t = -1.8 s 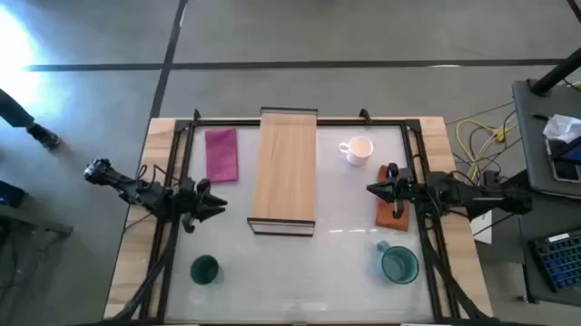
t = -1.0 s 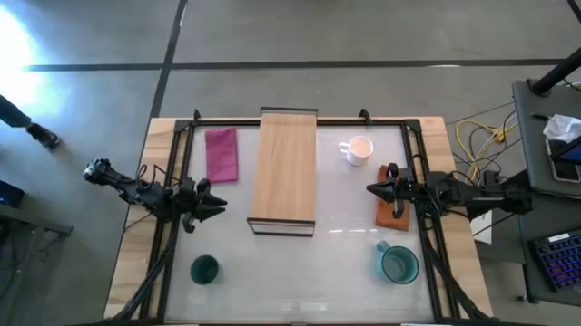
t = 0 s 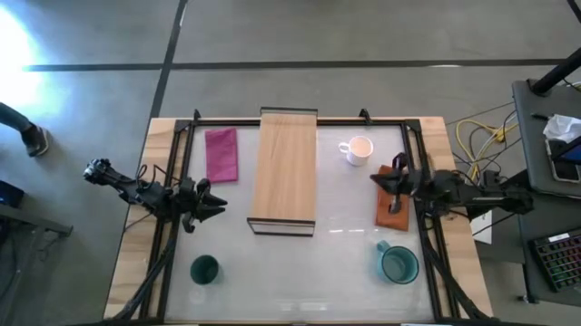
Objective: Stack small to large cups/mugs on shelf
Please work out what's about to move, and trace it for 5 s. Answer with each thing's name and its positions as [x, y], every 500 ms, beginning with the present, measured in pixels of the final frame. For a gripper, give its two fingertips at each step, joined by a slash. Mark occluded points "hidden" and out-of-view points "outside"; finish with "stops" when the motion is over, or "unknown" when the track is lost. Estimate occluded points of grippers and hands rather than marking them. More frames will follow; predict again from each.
white mug: [359, 150] [359, 150] [359, 150] [359, 150] [359, 150] [359, 150] [359, 150] [360, 152] [361, 151] [338, 160] [310, 175]
robot's left gripper: [226, 205]/[224, 210] [210, 167]/[207, 169] [195, 146]/[195, 149] [205, 158]/[208, 162] [210, 162]/[214, 165] [204, 155]/[207, 158] [198, 149]/[202, 152] [200, 151]/[204, 154] stops
robot's right gripper: [371, 175]/[371, 175] [396, 139]/[396, 139] [386, 118]/[386, 118] [416, 117]/[416, 117] [379, 139]/[379, 139] [376, 137]/[380, 137] [367, 142]/[375, 141] [370, 148]/[372, 148] [372, 149]/[372, 149] [365, 148]/[365, 148] [325, 173]/[325, 173]

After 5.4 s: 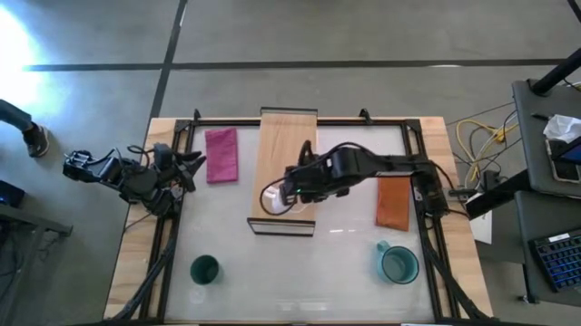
large teal mug: [397, 264] [397, 264] [397, 264] [397, 264] [397, 264] [397, 264] [397, 264] [397, 264] [398, 263] [399, 262] [376, 224]
robot's right gripper: [304, 195]/[305, 195] [299, 199]/[299, 199] [298, 196]/[299, 196] [287, 194]/[294, 191] [309, 174]/[318, 172] [353, 216]/[362, 215] [383, 256]/[393, 256] [380, 266]/[389, 265] [375, 272]/[384, 271] [384, 267]/[384, 267] [363, 227]/[364, 227]

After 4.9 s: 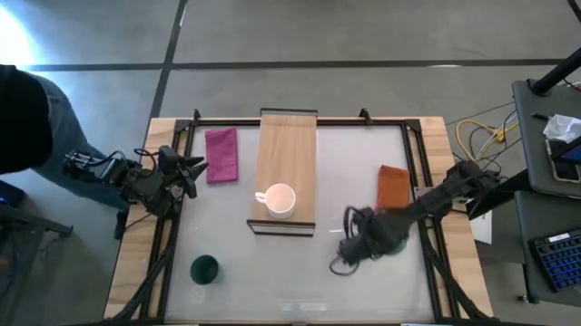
large teal mug: [385, 236] [343, 172] [303, 150] [292, 151] [288, 155] stops
robot's left gripper: [205, 159]/[209, 164] [206, 159]/[209, 164] [206, 159]/[209, 164] [207, 160]/[211, 165] [209, 161]/[213, 166] [209, 161]/[213, 165] [209, 161]/[212, 165] [209, 161]/[213, 165] [212, 164]/[216, 168] [219, 144]/[224, 149] [224, 140]/[229, 143]
robot's right gripper: [368, 241]/[369, 241] [340, 177]/[340, 177] [297, 153]/[297, 152] [282, 164]/[282, 163] [284, 167]/[284, 166] [283, 167]/[284, 166] [283, 170]/[285, 166] [275, 167]/[279, 162] [278, 150]/[282, 145] [297, 127]/[299, 125] [301, 131]/[304, 129]

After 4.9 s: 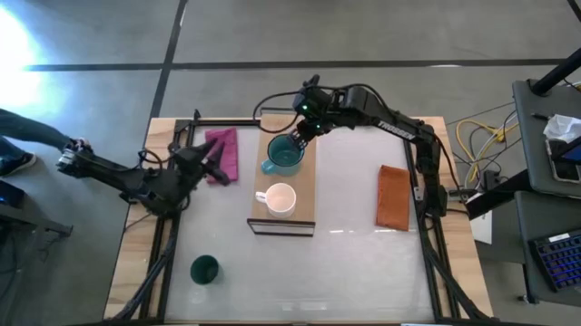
robot's left gripper: [215, 137]/[221, 140] [250, 149]/[254, 153] [260, 170]/[260, 170] [268, 172]/[268, 173] [265, 161]/[265, 162] [265, 161]/[265, 162] [252, 151]/[253, 151] [257, 144]/[258, 144] [260, 148]/[260, 148] [247, 151]/[247, 151] [212, 186]/[214, 190]
robot's right gripper: [301, 130]/[304, 127] [308, 120]/[311, 118] [310, 123]/[310, 123] [301, 127]/[301, 127] [301, 141]/[301, 141] [306, 142]/[306, 142] [302, 131]/[302, 131] [302, 136]/[302, 136] [300, 141]/[300, 141] [309, 124]/[309, 124] [325, 121]/[333, 116]

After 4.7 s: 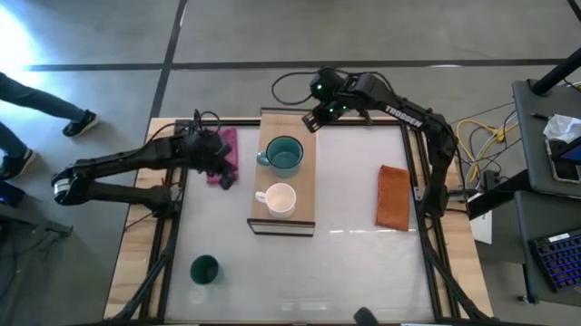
green plastic cup: [206, 270] [206, 270] [206, 270] [206, 270] [207, 277] [219, 269] [236, 250] [244, 240] stops
robot's left gripper: [236, 166]/[236, 167] [206, 200]/[208, 206] [198, 237]/[199, 244] [204, 256]/[205, 264] [208, 262]/[209, 267] [207, 261]/[208, 263] [213, 244]/[215, 248] [229, 222]/[231, 226] [232, 231]/[234, 234] [235, 230]/[236, 233] [237, 216]/[238, 219]
robot's right gripper: [316, 117]/[319, 116] [327, 126]/[337, 119] [335, 135]/[345, 127] [345, 142]/[354, 134] [347, 144]/[356, 136] stops

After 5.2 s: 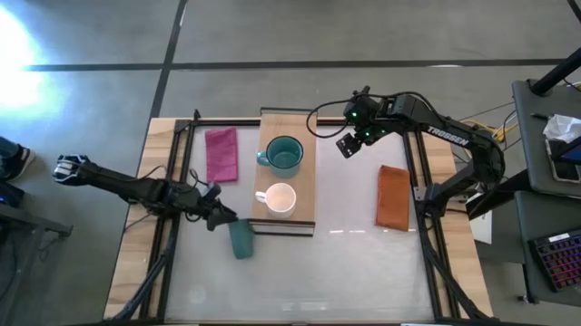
green plastic cup: [241, 238] [242, 242] [245, 244] [248, 242] [223, 211] [229, 149] [245, 96] [262, 103] [279, 111] [282, 114] [284, 114]
robot's left gripper: [237, 215]/[238, 219] [237, 230]/[237, 234] [238, 239]/[238, 243] [246, 245]/[246, 246] [222, 224]/[222, 224] [211, 147]/[211, 147] [250, 105]/[250, 105] [274, 111]/[274, 111] [277, 116]/[277, 116] stops
robot's right gripper: [346, 145]/[356, 138] [346, 145]/[356, 138] [346, 145]/[356, 139] [346, 144]/[356, 139] [347, 143]/[357, 137] [338, 138]/[348, 131] [329, 123]/[339, 118] [314, 115]/[315, 115] [304, 110]/[304, 110] [300, 113]/[300, 113] [298, 115]/[298, 115]

